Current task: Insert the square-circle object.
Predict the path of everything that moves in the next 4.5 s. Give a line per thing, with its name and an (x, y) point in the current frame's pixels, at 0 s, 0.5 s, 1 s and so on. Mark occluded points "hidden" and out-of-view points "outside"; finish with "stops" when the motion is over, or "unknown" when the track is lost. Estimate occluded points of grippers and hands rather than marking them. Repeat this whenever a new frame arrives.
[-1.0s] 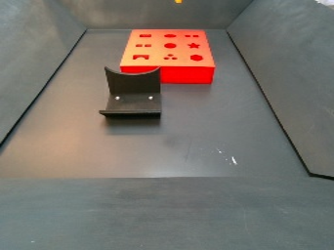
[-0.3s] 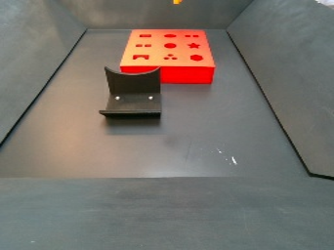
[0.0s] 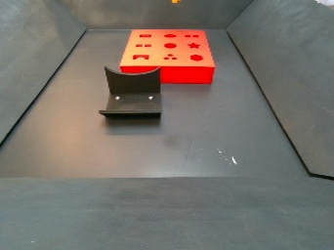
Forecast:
yellow two-pronged square-circle peg: (176, 1) (178, 4) (182, 7) (187, 10) (192, 12) (192, 15) (193, 16) stops

